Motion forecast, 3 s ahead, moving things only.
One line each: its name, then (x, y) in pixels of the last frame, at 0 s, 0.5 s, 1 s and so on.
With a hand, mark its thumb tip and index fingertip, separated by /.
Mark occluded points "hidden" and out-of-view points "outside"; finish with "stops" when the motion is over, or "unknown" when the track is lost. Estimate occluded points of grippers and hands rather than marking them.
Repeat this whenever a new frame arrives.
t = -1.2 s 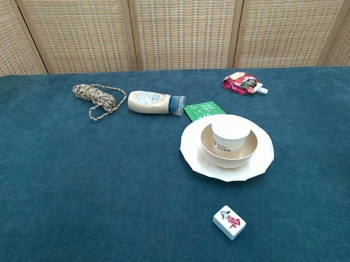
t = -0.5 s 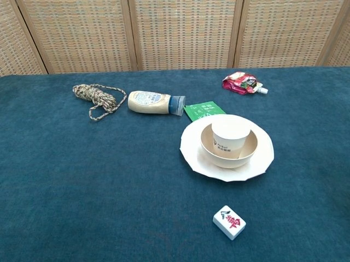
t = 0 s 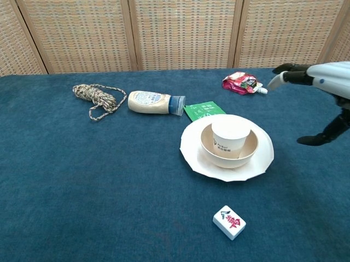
white paper cup: (230, 138) (230, 138) (231, 139) (226, 127) (265, 91) (311, 97) (328, 120)
robot hand: (298, 141)/(269, 87) (254, 147)/(229, 104) (243, 150)/(223, 115) (236, 137)/(220, 105) (274, 101)/(262, 67) (319, 107)/(310, 74) (338, 133)/(324, 91)

